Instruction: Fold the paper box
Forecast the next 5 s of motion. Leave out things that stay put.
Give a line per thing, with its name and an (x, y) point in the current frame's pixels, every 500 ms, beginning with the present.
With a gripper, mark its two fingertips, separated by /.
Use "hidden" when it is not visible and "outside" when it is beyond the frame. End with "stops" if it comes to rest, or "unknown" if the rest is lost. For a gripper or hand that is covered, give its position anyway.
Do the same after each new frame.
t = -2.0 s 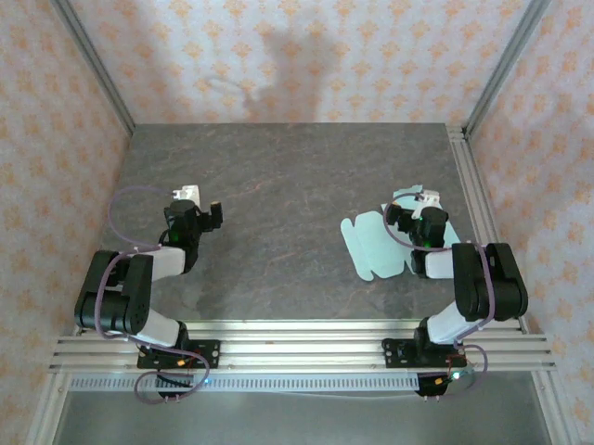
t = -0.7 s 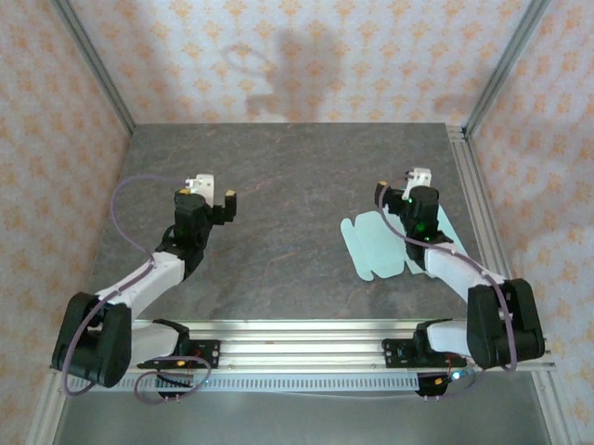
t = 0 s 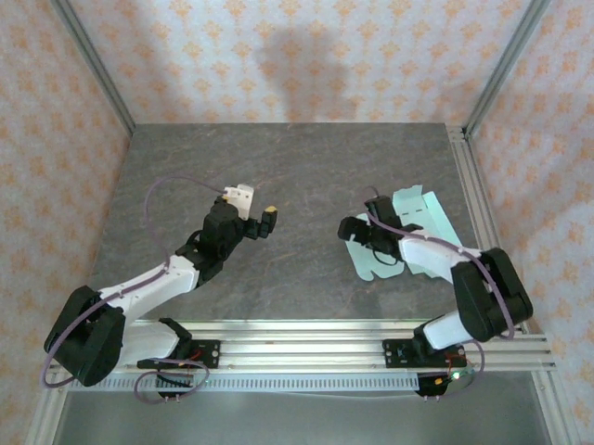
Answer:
light blue paper box: (402, 237) (366, 232) (345, 228) (345, 228) (343, 227) (317, 228) (316, 229) (316, 229) (313, 225) (309, 220) (306, 219)
robot's left gripper: (238, 197)/(270, 207) (226, 196)/(260, 202) (219, 203)/(252, 201) (306, 205)/(326, 203) (323, 220)/(335, 216) (296, 223)/(309, 220) (295, 224)/(309, 220) (295, 223)/(308, 220) (291, 225)/(308, 220) (261, 214)/(287, 205) (243, 216)/(271, 205)
robot's right gripper: (345, 230)/(372, 238) (301, 227)/(327, 232) (301, 214)/(327, 217) (372, 197)/(399, 209) (380, 198)/(408, 211) (356, 210)/(375, 216) (357, 217)/(364, 220) (358, 222)/(361, 223) (359, 223)/(359, 223) (355, 214)/(356, 214) (347, 207)/(347, 207)

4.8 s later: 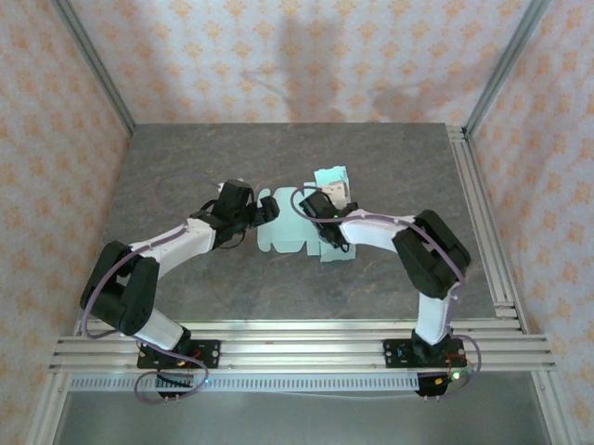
light blue paper box: (307, 218) (304, 222) (302, 223) (301, 223) (300, 223) (299, 224) (299, 224) (298, 224) (293, 226) stops
robot's left gripper: (245, 218)/(272, 207) (242, 217)/(271, 207) (242, 217)/(270, 207) (243, 218)/(271, 208) (243, 218)/(271, 208) (243, 218)/(271, 209) (251, 212)/(279, 203) (253, 210)/(281, 201) (262, 185)/(284, 182) (271, 186)/(290, 191) (278, 195)/(296, 199)
robot's right gripper: (350, 209)/(350, 209) (344, 214)/(344, 214) (335, 215)/(350, 214) (344, 218)/(349, 219) (342, 217)/(342, 217) (338, 220)/(348, 218) (336, 223)/(343, 223) (341, 223)/(341, 223) (336, 213)/(336, 213) (332, 217)/(332, 217) (333, 217)/(333, 217)

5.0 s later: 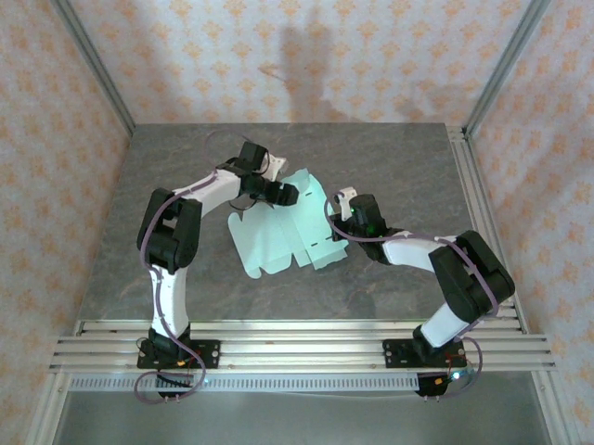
robot's left gripper: (278, 195)/(296, 198) (280, 199)/(295, 202) (283, 208)/(296, 209) (284, 214)/(294, 215) (285, 215)/(288, 215) (282, 215)/(288, 217) (283, 194)/(300, 196) (299, 177)/(321, 177) (306, 184)/(327, 185) (304, 201)/(324, 202) (311, 201)/(325, 201)

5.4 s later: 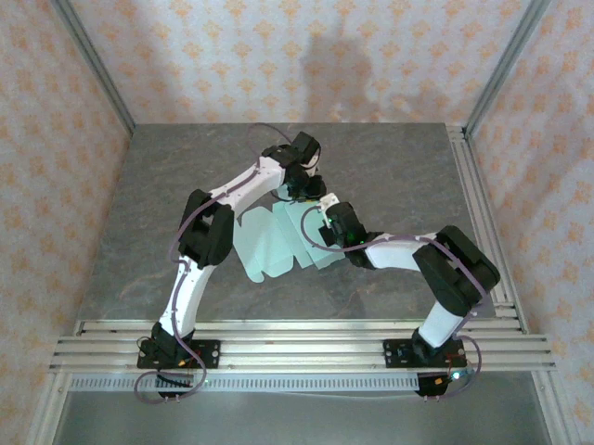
light blue paper box: (287, 233) (286, 233) (293, 222) (294, 222) stops
robot's left gripper: (316, 199)/(322, 199) (298, 192)/(324, 191) (273, 176)/(305, 175) (263, 193)/(295, 192) (252, 200)/(284, 198) (275, 208)/(291, 205) (287, 197)/(302, 193) (286, 200)/(303, 195) (271, 190)/(295, 184) (270, 194)/(296, 189) (270, 194)/(296, 189)
robot's right gripper: (329, 218)/(329, 218) (330, 218)/(330, 218) (336, 215)/(336, 215) (335, 223)/(348, 221) (337, 225)/(346, 224) (336, 222)/(338, 222) (339, 221)/(341, 221) stops

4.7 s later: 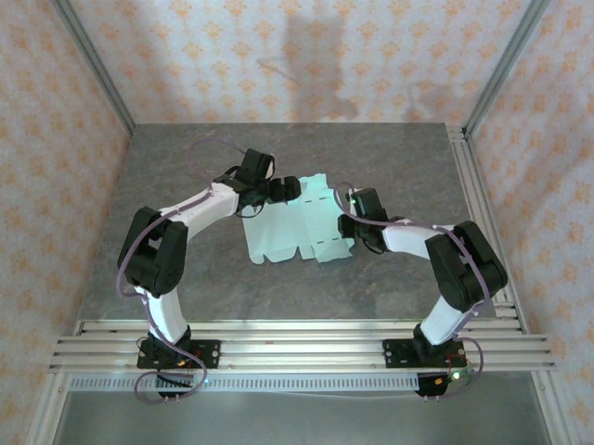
light blue paper box: (298, 221) (299, 219) (297, 213) (297, 213) (296, 212) (296, 212) (297, 213) (297, 213) (300, 212) (308, 210) (310, 212)
robot's left gripper: (270, 194)/(296, 189) (270, 194)/(296, 189) (258, 189)/(285, 182) (255, 194)/(283, 188) (254, 195)/(282, 189) (254, 195)/(282, 189) (254, 195)/(282, 189) (254, 195)/(282, 189) (253, 198)/(281, 192) (243, 197)/(271, 189) (228, 198)/(256, 187)
robot's right gripper: (342, 222)/(346, 222) (343, 222)/(344, 222) (341, 212)/(342, 212) (339, 216)/(343, 215) (338, 213)/(343, 212) (338, 213)/(343, 212) (336, 209)/(343, 208) (338, 211)/(341, 210) (342, 209)/(342, 209) (347, 191)/(347, 191) (332, 187)/(332, 187)

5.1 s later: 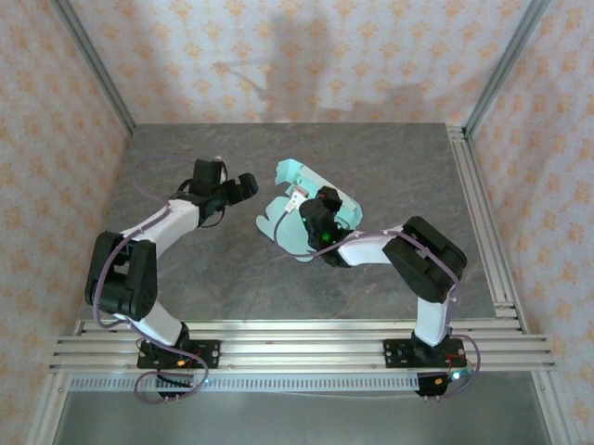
light blue paper box: (310, 212) (308, 216) (307, 221) (306, 226) (304, 227) (304, 226) (303, 226) (303, 225) (303, 224) (303, 220) (301, 220)
robot's left gripper: (225, 195)/(252, 184) (226, 185)/(251, 174) (246, 177)/(265, 170) (262, 189)/(279, 184) (262, 195)/(282, 191) (260, 195)/(279, 193) (265, 194)/(283, 195) (266, 195)/(284, 195) (268, 197)/(285, 197) (273, 196)/(287, 195) (275, 194)/(288, 194)
robot's right gripper: (329, 187)/(329, 187) (324, 195)/(324, 194) (321, 197)/(321, 197) (321, 199)/(321, 199) (320, 199)/(320, 199) (319, 198)/(319, 198) (319, 198)/(319, 198) (319, 198)/(319, 197) (319, 197)/(319, 197) (317, 196)/(317, 195) (313, 195)/(313, 195)

